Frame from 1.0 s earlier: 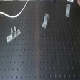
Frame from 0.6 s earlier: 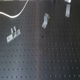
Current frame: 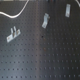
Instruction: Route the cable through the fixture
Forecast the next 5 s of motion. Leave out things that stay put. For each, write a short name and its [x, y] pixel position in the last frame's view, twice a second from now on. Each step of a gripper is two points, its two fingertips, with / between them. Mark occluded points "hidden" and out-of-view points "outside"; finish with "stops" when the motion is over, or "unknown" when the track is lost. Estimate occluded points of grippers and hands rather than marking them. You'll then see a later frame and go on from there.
white cable: [19, 14] [22, 11] [22, 10] [22, 10] [22, 10] [22, 10] [23, 10] [24, 8] [24, 8] [24, 7] [24, 7]

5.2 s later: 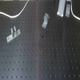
robot gripper: [68, 1]/[69, 0] [64, 2]/[65, 1] [64, 2]/[65, 1] [65, 3]/[66, 2] [66, 3]/[67, 2] [65, 3]/[66, 2] [65, 3]/[66, 2] [64, 3]/[65, 2] [64, 4]/[65, 3] [64, 5]/[65, 4] [64, 7]/[65, 6]

